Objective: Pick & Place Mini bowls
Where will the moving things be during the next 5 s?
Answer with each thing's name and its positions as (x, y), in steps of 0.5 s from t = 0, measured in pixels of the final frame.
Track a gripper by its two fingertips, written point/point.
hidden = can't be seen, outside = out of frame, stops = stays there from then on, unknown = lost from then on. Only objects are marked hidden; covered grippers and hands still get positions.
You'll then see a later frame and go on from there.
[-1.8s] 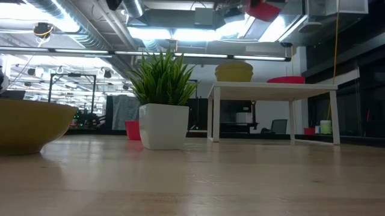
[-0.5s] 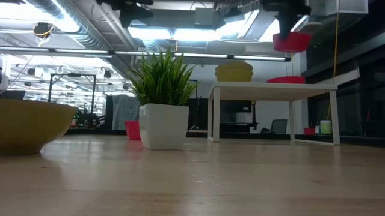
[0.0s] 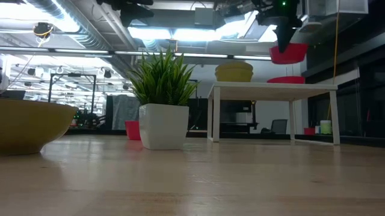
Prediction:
red mini bowl: (288, 53) (288, 57) (284, 58) (283, 58) (285, 59) (286, 74) (286, 74) (286, 81) stops
robot's right gripper: (281, 51)/(282, 51) (280, 54)/(280, 54) (275, 53)/(275, 53) (274, 54)/(274, 54) (275, 55)/(275, 55) (275, 71)/(275, 71) (275, 72)/(276, 72) (274, 72)/(276, 72) (270, 70)/(273, 70) (259, 55)/(263, 57) (244, 42)/(247, 47)

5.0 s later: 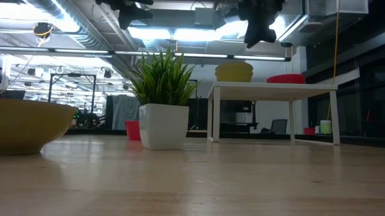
red mini bowl: (142, 130) (142, 130) (142, 130) (142, 130) (142, 130) (141, 130) (140, 130) (142, 107) (143, 79) (144, 59) (144, 51)
robot's left gripper: (152, 17)/(152, 5) (153, 16)/(152, 5) (153, 49)/(154, 44) (144, 94)/(142, 95) (140, 118)/(136, 120) (141, 121)/(136, 123) (139, 122)/(139, 122) (140, 92)/(140, 92) (136, 56)/(136, 56) (139, 39)/(139, 39) (134, 30)/(134, 30)
robot's right gripper: (244, 42)/(247, 47) (239, 27)/(240, 34) (247, 36)/(247, 42) (236, 55)/(238, 61) (233, 55)/(235, 61) (233, 55)/(235, 61) (233, 55)/(235, 61) (226, 52)/(228, 58) (190, 19)/(190, 24) (171, 22)/(171, 32) (166, 36)/(164, 34)

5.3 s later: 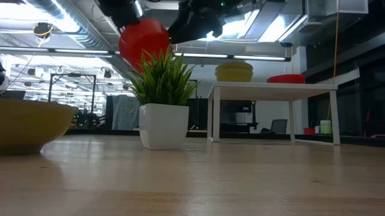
red mini bowl: (144, 46) (149, 44) (154, 41) (162, 40) (172, 44) (206, 10) (244, 3) (270, 11) (292, 29) (294, 33) (297, 38)
robot's left gripper: (136, 25)/(136, 25) (144, 20)/(144, 20) (145, 22)/(144, 19) (148, 23)/(144, 15) (158, 2)/outside (145, 6)/(147, 2) (143, 15)/(146, 13) (144, 19)/(147, 18) stops
robot's right gripper: (168, 40)/(165, 34) (169, 41)/(165, 35) (168, 39)/(167, 35) (170, 30)/(170, 30) (174, 32)/(174, 32) (203, 4)/(203, 4) outside (259, 3)/(259, 3) (280, 22)/(280, 22) (281, 25)/(281, 25) (281, 29)/(282, 29)

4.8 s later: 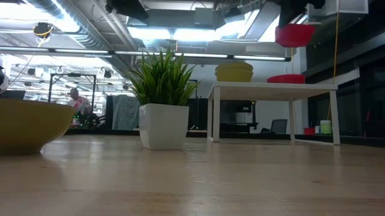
red mini bowl: (295, 35) (299, 40) (301, 42) (295, 51) (288, 59) (286, 69) (286, 74) (286, 77) (286, 79) stops
robot's left gripper: (144, 19)/(147, 18) (145, 20)/(148, 19) (149, 29)/(152, 28) (150, 31)/(153, 30) (148, 33)/(151, 33) (148, 33)/(151, 33) (148, 33)/(151, 33) (148, 33)/(151, 33) (148, 33)/(151, 33) (152, 28)/(155, 28) (152, 28)/(155, 28)
robot's right gripper: (280, 26)/(280, 26) (284, 32)/(284, 32) (286, 34)/(286, 34) (280, 42)/(280, 42) (272, 53)/(272, 53) (273, 67)/(274, 67) (270, 68)/(270, 68) (269, 68)/(271, 68) (271, 69)/(274, 68) (262, 52)/(264, 53) (268, 29)/(269, 30)

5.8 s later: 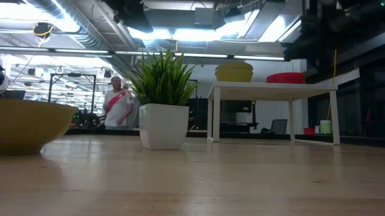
robot's left gripper: (149, 33)/(152, 32) (149, 35)/(152, 33) (149, 35)/(152, 33) (149, 35)/(152, 33) (147, 38)/(148, 35) (146, 37)/(145, 33) (141, 48)/(139, 44) (126, 26)/(119, 20) (84, 4)/outside (52, 33)/(33, 22) (47, 56)/(31, 50)
robot's right gripper: (280, 52)/(281, 56) (287, 55)/(286, 59) (291, 69)/(290, 73) (294, 76)/(293, 79) (301, 76)/(299, 79) stops

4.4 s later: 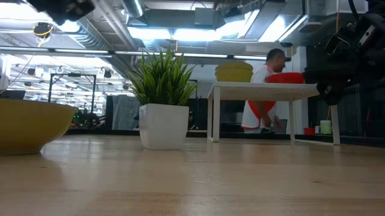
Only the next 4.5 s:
yellow mini bowl: (24, 126) (24, 126) (24, 126) (24, 126) (24, 126) (24, 126) (27, 118) (39, 78) (51, 38) (105, 1)
robot's left gripper: (60, 27)/(42, 16) (50, 53)/(35, 47) (29, 50)/(5, 40) outside (4, 83)/outside outside outside outside outside outside

